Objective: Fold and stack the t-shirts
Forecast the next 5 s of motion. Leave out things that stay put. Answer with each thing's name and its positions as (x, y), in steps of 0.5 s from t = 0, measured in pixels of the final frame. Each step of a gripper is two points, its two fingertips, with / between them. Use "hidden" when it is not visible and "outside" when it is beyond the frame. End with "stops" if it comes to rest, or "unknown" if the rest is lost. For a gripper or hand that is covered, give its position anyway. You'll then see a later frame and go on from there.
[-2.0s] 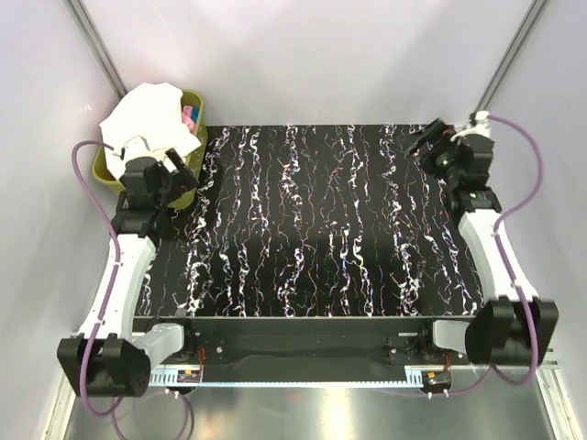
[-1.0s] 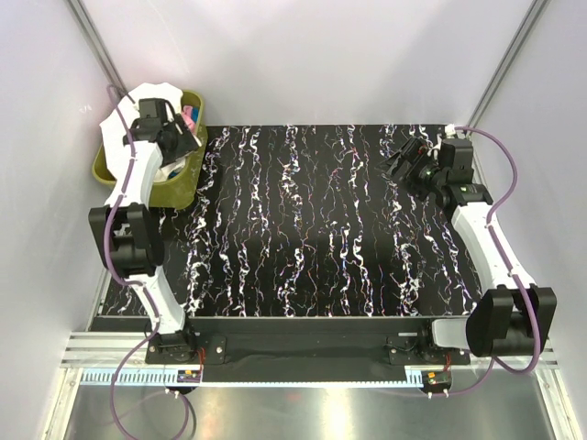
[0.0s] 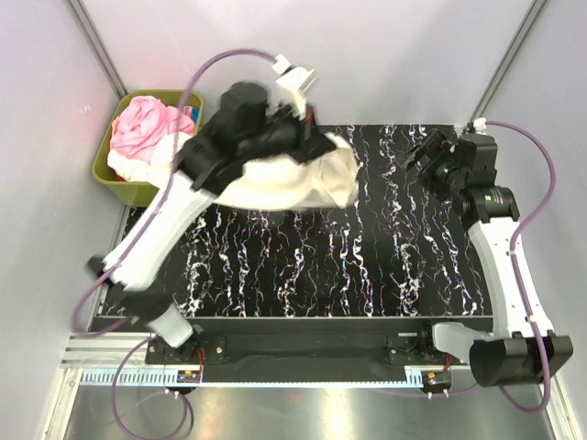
cream t-shirt: (266, 172) (280, 240) (284, 246) (307, 219) (305, 219) (305, 220) (305, 220) (312, 221) (333, 235) (341, 243) (341, 243)
robot's left gripper: (332, 140)/(332, 141) (302, 180)/(303, 180) (314, 191)/(316, 191) (352, 148)/(360, 147) (312, 155)/(336, 152) (263, 204)/(288, 203) (235, 218)/(260, 213) (237, 207)/(257, 202) (240, 212)/(258, 208) (251, 234)/(273, 231) (284, 209)/(302, 208)
robot's right gripper: (397, 159)/(420, 179) (393, 171)/(414, 192) (346, 226)/(368, 237) (347, 235)/(372, 245) (347, 256)/(371, 265) (320, 282)/(343, 284) (325, 286)/(329, 286) (350, 260)/(350, 260) (411, 239)/(411, 239) (398, 240)/(398, 240) (395, 245)/(395, 245)

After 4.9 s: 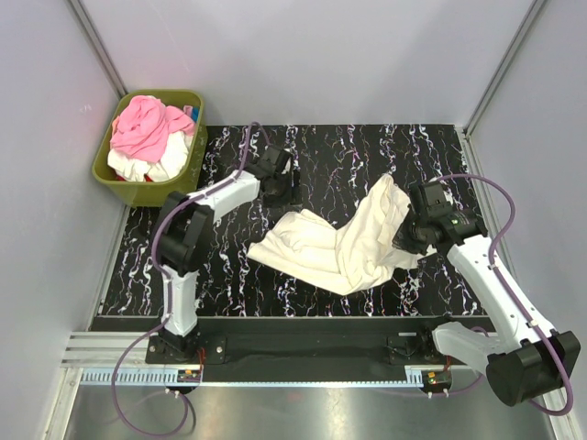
cream t-shirt: (341, 243) (340, 241) (334, 225) (344, 216) (340, 221) (336, 225) (335, 225) (335, 225) (335, 225) (337, 223) (346, 214)
robot's left gripper: (281, 206)/(300, 205) (297, 217)/(297, 217) (264, 151)/(264, 151) (207, 144)/(208, 144) (228, 198)/(253, 194) (237, 239)/(254, 235) (259, 245)/(272, 239) (261, 241)/(270, 237) (267, 236)/(267, 236) (247, 201)/(247, 201) (182, 166)/(182, 166)
robot's right gripper: (395, 245)/(395, 245) (395, 245)/(395, 245) (405, 194)/(405, 194) (452, 162)/(452, 162) (413, 196)/(413, 196) (406, 194)/(406, 194) (402, 201)/(402, 201) (400, 202)/(400, 202) (398, 202)/(398, 202) (403, 188)/(403, 188) (463, 166)/(463, 166)

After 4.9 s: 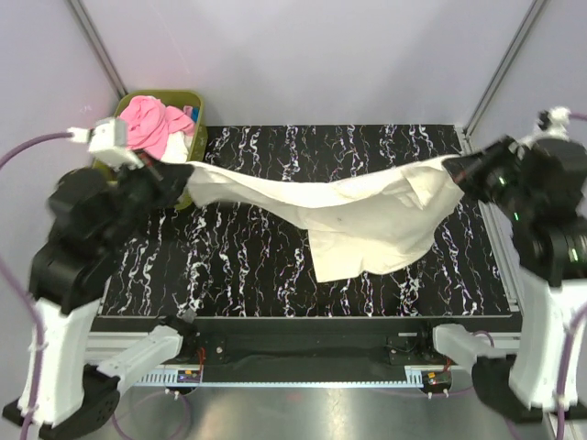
cream t-shirt: (347, 211) (341, 236) (340, 244) (344, 231) (345, 229) (342, 232) stops
robot's left gripper: (191, 165)/(191, 165) (109, 169)/(109, 169) (212, 131)/(217, 130) (200, 161)/(231, 152) (240, 227)/(267, 222) (234, 243)/(259, 237) (223, 275)/(250, 266) (227, 278)/(254, 270) (237, 265)/(260, 257) (243, 262)/(258, 257) (243, 269)/(250, 266)
robot's right gripper: (448, 161)/(448, 161) outside (420, 126)/(438, 139) (410, 139)/(435, 158) (390, 169)/(408, 182) (387, 166)/(405, 178) (385, 175)/(402, 186) (380, 173)/(392, 180) (385, 176)/(395, 181) (379, 182)/(383, 183) (382, 158)/(382, 158)

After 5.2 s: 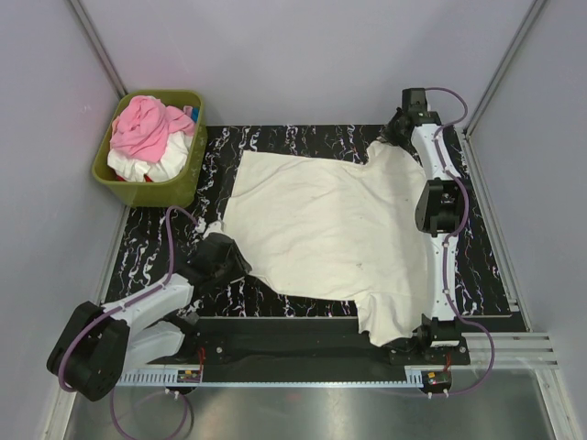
cream t-shirt: (341, 234) (341, 232) (340, 232) (340, 232) (340, 232) (339, 230) (337, 223) (338, 215) stops
robot's left gripper: (243, 269)/(250, 267) (243, 270)/(249, 268) (228, 277)/(234, 274) (221, 281)/(230, 276) (216, 279)/(235, 269) (227, 231)/(250, 222) (240, 189)/(259, 180) (220, 185)/(244, 173) (214, 275)/(239, 262) (214, 282)/(233, 270) (228, 263)/(228, 263)
robot's right gripper: (382, 141)/(382, 141) (370, 117)/(384, 135) (383, 101)/(403, 121) (357, 198)/(384, 214) (358, 200)/(386, 211) (361, 185)/(386, 193) (355, 165)/(378, 176) (362, 132)/(385, 145) (360, 212)/(387, 227) (370, 240)/(396, 259) (388, 280)/(410, 306)

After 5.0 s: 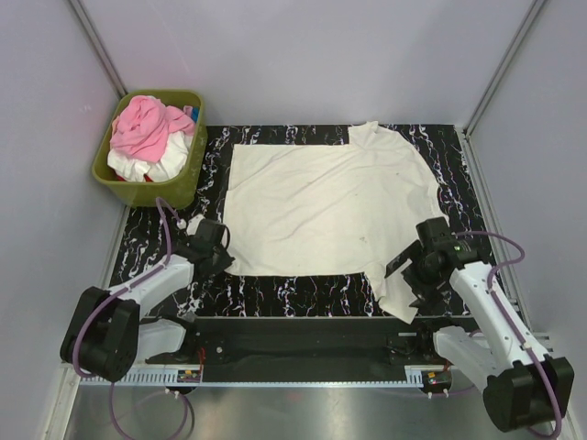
cream t-shirt: (338, 214) (338, 214) (338, 214) (338, 211) (338, 200) (337, 190) (335, 187) stops
robot's left gripper: (227, 263)/(228, 263) (227, 262)/(228, 262) (227, 262)/(228, 262) (227, 264)/(227, 264) (225, 248)/(225, 248) (225, 220)/(225, 219) (232, 206)/(232, 205) (217, 208)/(236, 198) (215, 229)/(236, 219) (229, 244)/(246, 236) (238, 239)/(243, 236)
robot's right gripper: (388, 277)/(410, 303) (382, 297)/(398, 318) (384, 292)/(394, 306) (394, 289)/(394, 289) (402, 253)/(402, 253) (399, 201)/(399, 201) (398, 186)/(398, 186) (402, 171)/(428, 183) (360, 203)/(389, 206) (359, 206)/(382, 202) (361, 215)/(379, 210)

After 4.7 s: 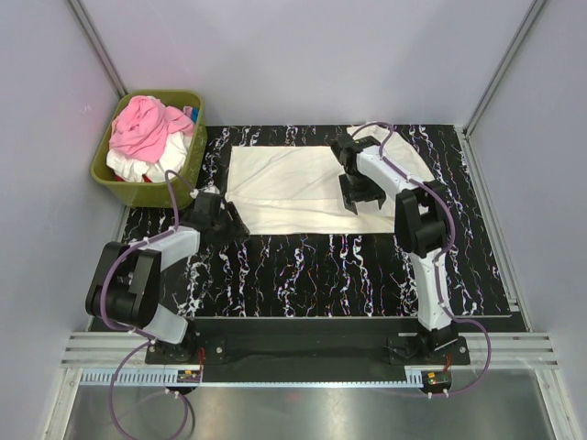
robot's left gripper: (233, 239)/(248, 232) (239, 239)/(242, 238) (241, 239)/(241, 239) (241, 239)/(241, 239) (222, 252)/(241, 243) (215, 250)/(237, 239) (215, 252)/(236, 240) (217, 249)/(236, 238) (216, 249)/(237, 236) (219, 236)/(236, 225) (229, 226)/(229, 226)
robot's right gripper: (358, 213)/(380, 208) (369, 212)/(377, 210) (392, 205)/(392, 205) (406, 173)/(406, 173) (406, 177)/(434, 184) (448, 227)/(458, 249) (438, 217)/(446, 238) (439, 211)/(447, 233) (435, 222)/(437, 226) stops

